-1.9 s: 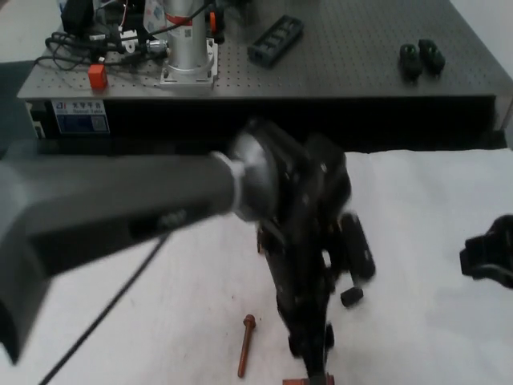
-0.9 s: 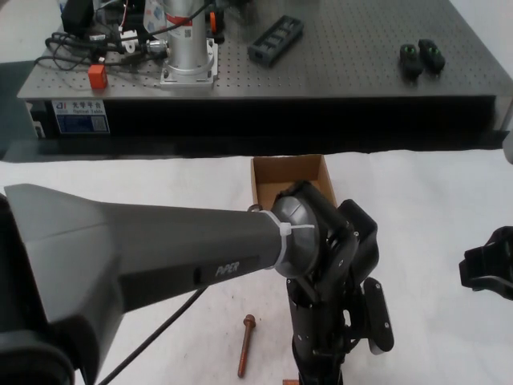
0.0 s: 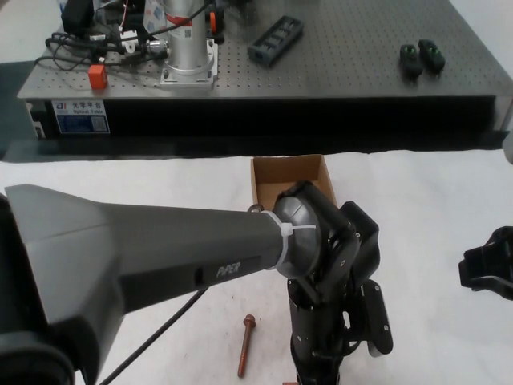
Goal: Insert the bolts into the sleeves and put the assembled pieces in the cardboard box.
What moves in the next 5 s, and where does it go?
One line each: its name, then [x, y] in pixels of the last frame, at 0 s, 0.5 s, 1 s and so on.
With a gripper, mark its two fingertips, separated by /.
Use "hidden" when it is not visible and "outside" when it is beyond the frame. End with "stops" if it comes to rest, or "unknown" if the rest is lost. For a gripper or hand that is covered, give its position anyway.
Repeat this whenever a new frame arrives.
copper-colored bolt: [309, 383] [321, 234] [332, 115] [336, 115] [338, 111] [343, 116] [347, 137] [325, 144] [300, 208] stops
black sleeve: [467, 273] [428, 275] [381, 260] [346, 206] [342, 177] [344, 156] [348, 129] [325, 138] [299, 206] stops
assembled bolt with black sleeve: hidden hidden [292, 210] [292, 210] [292, 210] [292, 210] [292, 210] [292, 210] [289, 211] [274, 217] [267, 220]
left gripper: [317, 383]/[317, 380] [332, 225]/[330, 219] [344, 99]/[341, 91] [347, 98]/[342, 92] [350, 94]/[345, 89] [356, 95]/[348, 90] [353, 110]/[337, 103] [274, 143]/[263, 136] [239, 221]/[232, 206] [250, 305]/[233, 297] [255, 343]/[241, 340]
right gripper: [462, 277]/[465, 266] [421, 282]/[425, 272] [372, 268]/[376, 258] [335, 215]/[340, 205] [330, 187]/[335, 178] [332, 165]/[337, 156] [338, 132]/[343, 123] [318, 143]/[326, 134] [290, 201]/[308, 198] [321, 156]/[347, 153] [390, 161]/[416, 159]

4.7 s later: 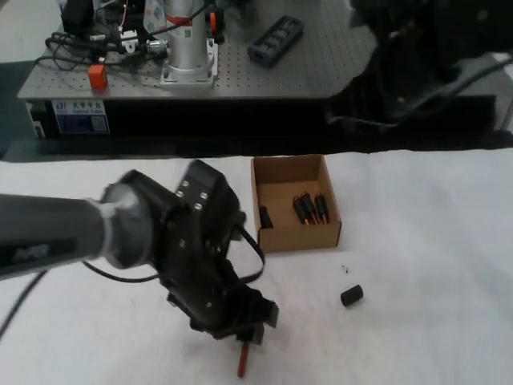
copper-colored bolt: [245, 345] [245, 345] [245, 338] [204, 217] [190, 218] [189, 219] [189, 219] [223, 178] [279, 108] [298, 94] [301, 94]
black sleeve: [352, 295] [352, 295] [352, 295] [352, 295] [352, 295] [347, 301] [346, 304] [347, 284] [346, 250] [314, 199] [303, 163]
left gripper: [258, 342]/[239, 337] [252, 343]/[242, 342] [253, 337]/[242, 335] [211, 217]/[200, 214] [196, 220]/[185, 217] [196, 220]/[185, 218] [196, 221]/[184, 218] [230, 174]/[220, 170] [287, 95]/[279, 91] [308, 81]/[301, 75] [310, 82]/[303, 76]
right gripper: [346, 130]/[370, 123] [419, 181]/[446, 183] [386, 234]/[418, 236] [346, 278]/[378, 277] [335, 292]/[368, 300] [336, 299]/[356, 303] [337, 304]/[353, 306] [338, 288]/[350, 285] [338, 259]/[343, 249] [305, 210]/[309, 199] [293, 174]/[298, 163]

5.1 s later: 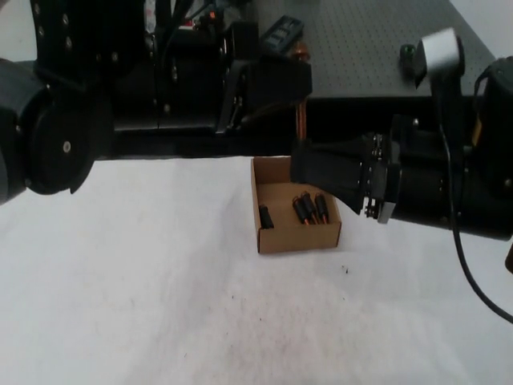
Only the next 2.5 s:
copper-colored bolt: [301, 95] [305, 119] [321, 133] [294, 189] [281, 209] [281, 209]
black sleeve: [302, 157] [303, 140] [321, 124] [293, 184] [281, 206] [281, 206]
left gripper: [310, 82]/[303, 76] [325, 93]/[306, 83] [263, 107]/[253, 95] [196, 175]/[172, 178] [158, 311]/[143, 282] [129, 364]/[123, 316]
right gripper: [292, 168]/[297, 157] [291, 150]/[297, 140] [314, 130]/[321, 120] [287, 188]/[301, 183] [273, 191]/[301, 197] [362, 230]/[358, 202]

